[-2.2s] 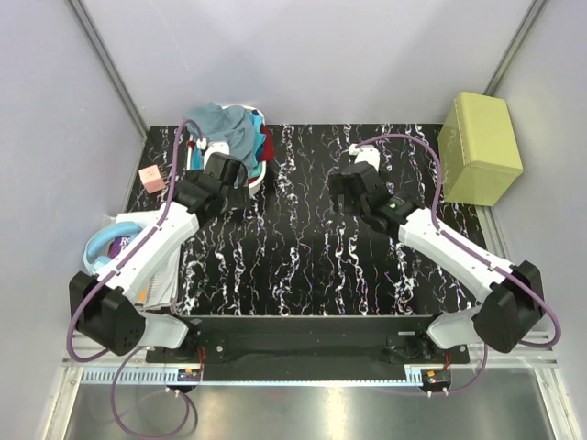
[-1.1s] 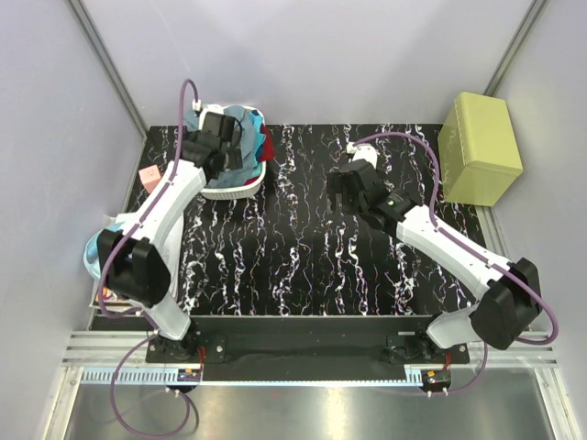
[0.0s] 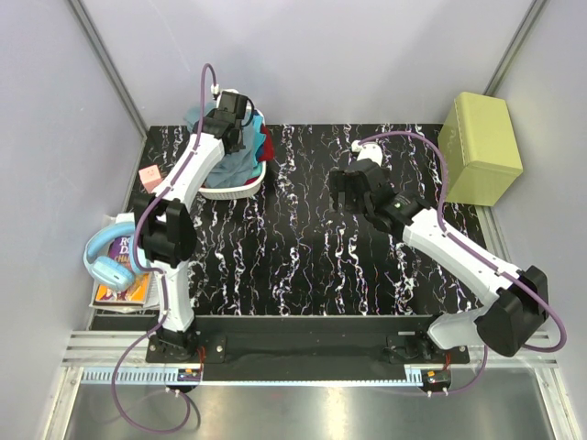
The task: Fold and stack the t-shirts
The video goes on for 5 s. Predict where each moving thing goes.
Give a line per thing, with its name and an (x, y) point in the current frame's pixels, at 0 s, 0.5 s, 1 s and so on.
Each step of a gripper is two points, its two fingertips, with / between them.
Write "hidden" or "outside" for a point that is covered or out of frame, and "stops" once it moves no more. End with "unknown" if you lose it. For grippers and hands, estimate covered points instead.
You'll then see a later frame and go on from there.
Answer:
grey-blue t-shirt: (228, 147) (229, 145) (248, 158) (306, 217) (330, 252) (325, 258) (320, 264) stops
robot's left gripper: (228, 148)/(228, 148) (237, 138)/(237, 138) (284, 137)/(284, 137) (315, 150)/(315, 150) (304, 196)/(312, 198) (256, 191)/(294, 195) (220, 174)/(254, 171) (258, 188)/(287, 190) (287, 180)/(302, 181) (274, 181)/(277, 181) (259, 182)/(262, 181)
robot's right gripper: (334, 198)/(365, 197) (333, 199)/(364, 198) (336, 192)/(368, 192) (348, 180)/(382, 180) (352, 169)/(387, 172) (350, 177)/(384, 178) (331, 180)/(363, 179) (338, 187)/(371, 187) (340, 190)/(373, 189) stops

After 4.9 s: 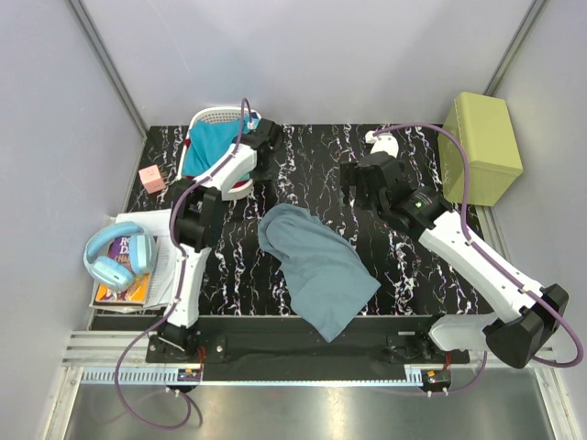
white laundry basket with clothes: (218, 153) (208, 153) (198, 155) (198, 155) (198, 155) (198, 155) (197, 155) (191, 154) (178, 155) (167, 155) (167, 155)
small pink cube: (151, 178) (149, 178) (141, 179) (140, 179) (140, 179) (140, 179) (140, 179) (139, 178) (132, 173) (126, 169) (126, 169)
robot's left gripper: (262, 182)/(264, 182) (248, 180)/(250, 180) (231, 166)/(261, 163) (254, 199)/(287, 200) (260, 190)/(286, 191) (268, 161)/(279, 159) (252, 158)/(261, 156) (236, 162)/(243, 160) (205, 164)/(211, 162) (220, 150)/(248, 146) (236, 196)/(268, 196)
robot's right gripper: (344, 192)/(377, 190) (345, 195)/(377, 194) (345, 196)/(378, 195) (347, 227)/(378, 228) (340, 227)/(371, 228) (344, 213)/(376, 213) (345, 216)/(377, 214) (348, 217)/(381, 214) (348, 219)/(381, 216) (343, 216)/(375, 214) (332, 257)/(362, 254)

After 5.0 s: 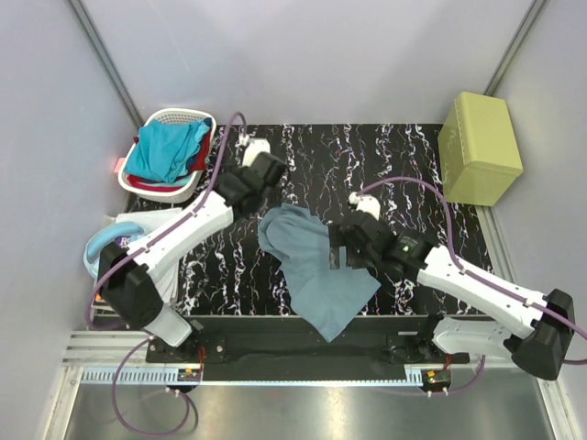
robot's left gripper: (236, 196)/(268, 196) (236, 225)/(269, 226) (235, 234)/(268, 235) (234, 249)/(265, 250) (244, 255)/(273, 259) (248, 259)/(277, 262) (247, 265)/(275, 269) (246, 265)/(275, 269) (248, 266)/(276, 269) stops
robot's right gripper: (332, 257)/(362, 254) (315, 263)/(342, 259) (306, 249)/(331, 245) (341, 283)/(366, 283) (332, 321)/(356, 316) (326, 336)/(348, 331) (313, 337)/(326, 333) (320, 333)/(324, 332) (326, 332)/(334, 330) (325, 334)/(338, 331) (328, 336)/(331, 336)

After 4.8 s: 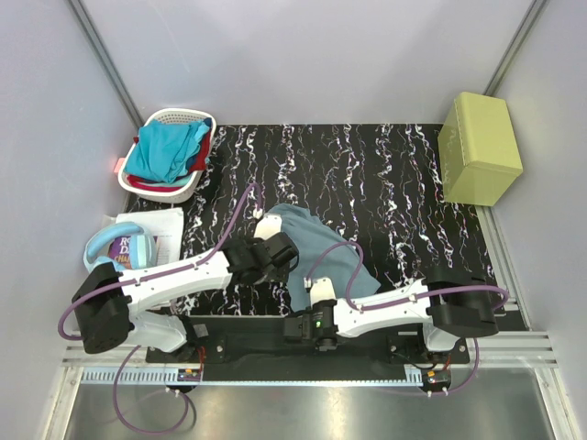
grey-blue t-shirt: (318, 266) (318, 266) (319, 248) (328, 229) (345, 213) (353, 205) (353, 205) (353, 206) (354, 207) (321, 203) (294, 185)
robot's left gripper: (252, 267)/(280, 270) (253, 267)/(281, 270) (256, 249)/(284, 252) (244, 209)/(272, 208) (268, 210)/(291, 213) (292, 223)/(315, 229) (316, 235)/(338, 243) (315, 238)/(337, 246) (321, 246)/(321, 246) (275, 205)/(275, 205) (223, 129)/(223, 129)
robot's right gripper: (326, 337)/(337, 334) (334, 334)/(334, 334) (326, 211)/(326, 211) (373, 161)/(373, 161) (388, 118)/(388, 118) (377, 114)/(377, 114) (380, 120)/(380, 120) (382, 124)/(382, 124) (383, 126)/(383, 126) (389, 119)/(389, 119) (390, 106)/(390, 106)

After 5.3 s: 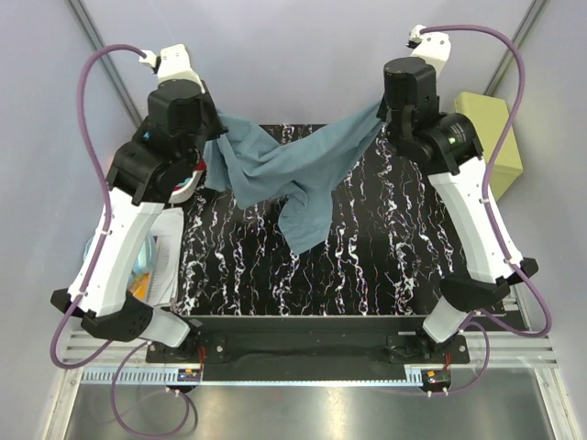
grey-blue t-shirt: (289, 170) (302, 176) (313, 196) (312, 212) (311, 208) (307, 197) (299, 160) (294, 184) (289, 211) (286, 227) (284, 232)
robot's left gripper: (213, 110)/(213, 110) (204, 106)/(204, 106) (212, 118)/(212, 118) (240, 142)/(240, 142) (256, 131)/(257, 131) (255, 125)/(255, 125) (255, 84)/(255, 84) (259, 135)/(259, 135) (228, 151)/(228, 151) (253, 120)/(253, 120) (270, 88)/(270, 88)
robot's right gripper: (397, 96)/(397, 96) (444, 69)/(444, 69) (435, 75)/(435, 75) (390, 104)/(390, 104) (368, 108)/(368, 108) (373, 103)/(373, 103) (359, 68)/(359, 68) (368, 82)/(368, 82) (370, 97)/(370, 97) (373, 76)/(373, 76) (312, 65)/(312, 65)

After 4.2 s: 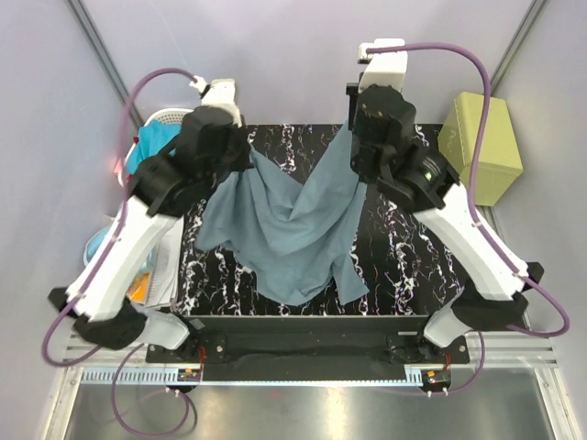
grey-blue t-shirt: (287, 225) (285, 230) (283, 235) (284, 229) (304, 168) (306, 188) (308, 211) (310, 235) stops
robot's left gripper: (248, 145)/(248, 145) (256, 100)/(256, 100) (258, 110)/(258, 110) (246, 162)/(246, 162) (258, 94)/(258, 94) (253, 127)/(253, 127) (248, 197)/(248, 197) (255, 232)/(257, 232) (251, 242)/(269, 243) (244, 192)/(271, 191) (235, 206)/(261, 205)
robot's right gripper: (371, 92)/(371, 92) (357, 67)/(357, 67) (323, 87)/(323, 87) (336, 128)/(336, 128) (357, 59)/(357, 59) (341, 101)/(341, 101) (348, 155)/(348, 155) (356, 225)/(356, 225) (348, 233)/(364, 233) (337, 145)/(356, 147) (324, 156)/(333, 156)

